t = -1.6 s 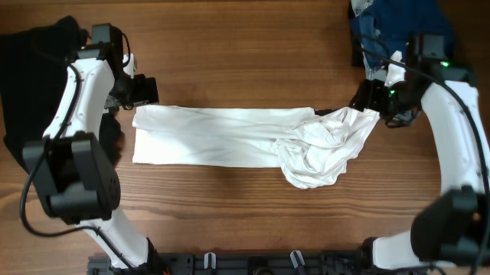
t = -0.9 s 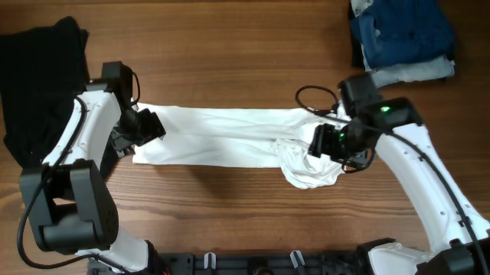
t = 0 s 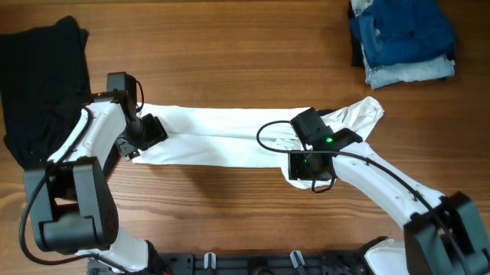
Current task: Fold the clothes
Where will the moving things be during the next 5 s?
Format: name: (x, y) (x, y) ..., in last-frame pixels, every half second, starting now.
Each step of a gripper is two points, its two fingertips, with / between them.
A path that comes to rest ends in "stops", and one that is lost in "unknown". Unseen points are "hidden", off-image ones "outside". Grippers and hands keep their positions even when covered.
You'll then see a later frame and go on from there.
white t-shirt with black print: (259, 140) (259, 138) (260, 136) (261, 134) (263, 134) (265, 134) (268, 134) (276, 138) (276, 138) (276, 138) (258, 139)
robot's left gripper: (140, 152)/(162, 139) (140, 151)/(162, 139) (140, 150)/(162, 137) (140, 149)/(162, 136) (140, 147)/(162, 135) (140, 147)/(162, 134) (140, 146)/(162, 133) (140, 146)/(162, 133) (141, 133)/(172, 127) (150, 126)/(163, 124) (160, 131)/(160, 131)
robot's right gripper: (289, 172)/(306, 173) (302, 154)/(303, 154) (344, 118)/(344, 118) (348, 137)/(371, 148) (329, 160)/(342, 170) (331, 172)/(332, 172) (376, 157)/(377, 157) (394, 150)/(408, 160) (335, 96)/(365, 105) stops

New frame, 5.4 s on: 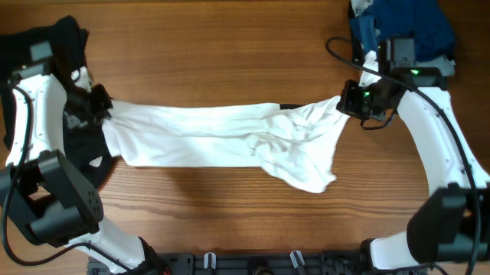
white t-shirt with black print: (234, 139) (248, 140) (255, 140) (257, 140) (257, 140) (257, 140) (257, 140) (257, 140) (257, 140) (256, 140) (262, 135)
robot's left gripper: (111, 119)/(112, 119) (156, 104)/(157, 104) (194, 107)/(195, 107) (201, 112)/(235, 109) (177, 119)/(205, 120) (191, 133)/(198, 134) (219, 149)/(219, 149) (221, 155)/(252, 167) (186, 108)/(223, 112) (164, 104)/(203, 106) (129, 101)/(168, 95)
robot's right gripper: (336, 107)/(338, 107) (331, 108)/(332, 108) (330, 107)/(333, 108) (330, 106)/(333, 108) (329, 106)/(334, 108) (330, 106)/(335, 108) (330, 106)/(335, 107) (323, 112)/(345, 120) (313, 142)/(330, 151) (316, 150)/(316, 150) (359, 120)/(359, 121)

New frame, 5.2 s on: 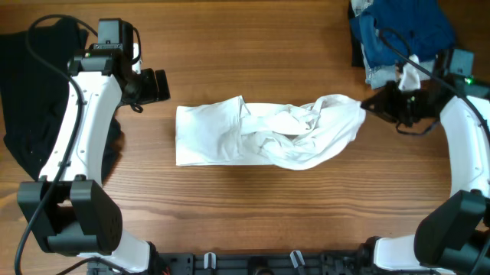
white t-shirt with black print: (264, 133) (239, 138) (224, 141) (225, 142) (225, 142) (225, 142) (225, 141) (222, 136) (219, 131) stops
robot's left gripper: (125, 101)/(163, 93) (108, 90)/(147, 80) (55, 98)/(90, 77) (64, 94)/(97, 74) (65, 94)/(98, 73) (65, 94)/(98, 73) (65, 94)/(98, 73) (65, 93)/(98, 72) (131, 107)/(158, 98) (194, 141)/(204, 141) (186, 139)/(207, 144)
robot's right gripper: (360, 104)/(360, 104) (230, 109)/(230, 109) (174, 129)/(178, 128) (204, 102)/(232, 90) (218, 113)/(225, 106) (218, 115)/(222, 110) (221, 119)/(223, 117) (193, 69)/(193, 69) (234, 63)/(267, 55) (258, 61)/(292, 56) (258, 60)/(292, 56)

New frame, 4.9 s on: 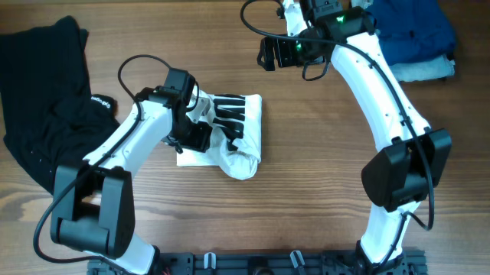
white t-shirt with black print: (219, 131) (219, 131) (219, 131) (219, 131) (219, 131) (217, 135) (213, 141) (207, 148) stops
robot's left gripper: (187, 141)/(208, 146) (195, 149)/(195, 149) (175, 145)/(175, 145) (191, 145)/(202, 146) (193, 152)/(202, 153) (197, 148)/(197, 148) (183, 166)/(183, 166) (182, 167)/(182, 167) (183, 165)/(183, 165) (167, 189)/(167, 189) (147, 189)/(170, 180)
robot's right gripper: (258, 60)/(292, 56) (258, 60)/(292, 56) (258, 60)/(292, 56) (258, 59)/(291, 55) (258, 59)/(292, 55) (258, 59)/(292, 55) (258, 59)/(292, 55) (248, 107)/(248, 107) (235, 139)/(235, 139) (236, 142)/(237, 142) (245, 121)/(261, 120)

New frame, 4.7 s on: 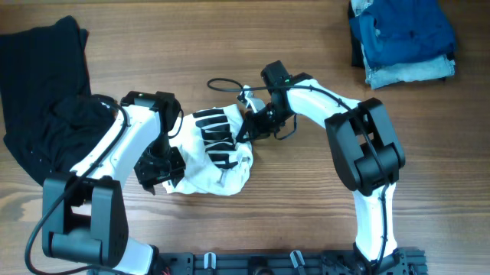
white t-shirt with black print: (209, 151) (208, 151) (217, 143) (261, 108) (283, 100) (283, 100) (283, 100) (306, 65) (398, 55) (449, 29) hidden
robot's left gripper: (155, 192)/(172, 186) (129, 149)/(160, 127) (98, 141)/(126, 111) (94, 136)/(122, 106) (90, 131)/(119, 102) (76, 140)/(103, 108) (77, 141)/(103, 110) (78, 143)/(104, 112) (77, 141)/(103, 109) (76, 140)/(103, 108) (74, 134)/(100, 102)
robot's right gripper: (239, 140)/(239, 140) (232, 122)/(252, 113) (222, 144)/(248, 129) (284, 101)/(315, 99) (257, 65)/(292, 61) (237, 92)/(270, 91) (251, 96)/(265, 96) (274, 87)/(275, 87) (397, 11)/(399, 11) outside outside

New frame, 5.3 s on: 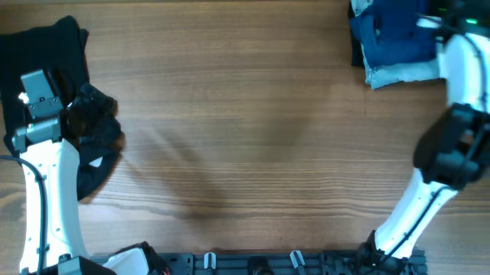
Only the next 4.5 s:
white t-shirt with black print: hidden (389, 15) (379, 18) (379, 18) (379, 18) (379, 18) (380, 19) (384, 21) (392, 24) (398, 27)
robot's right gripper: outside (330, 17)/(359, 12) outside (383, 18)/(398, 20) (395, 23)/(395, 23) (379, 44)/(379, 44) (362, 31)/(380, 36) (422, 26)/(445, 42) (437, 58)/(437, 58) (443, 51)/(465, 70)

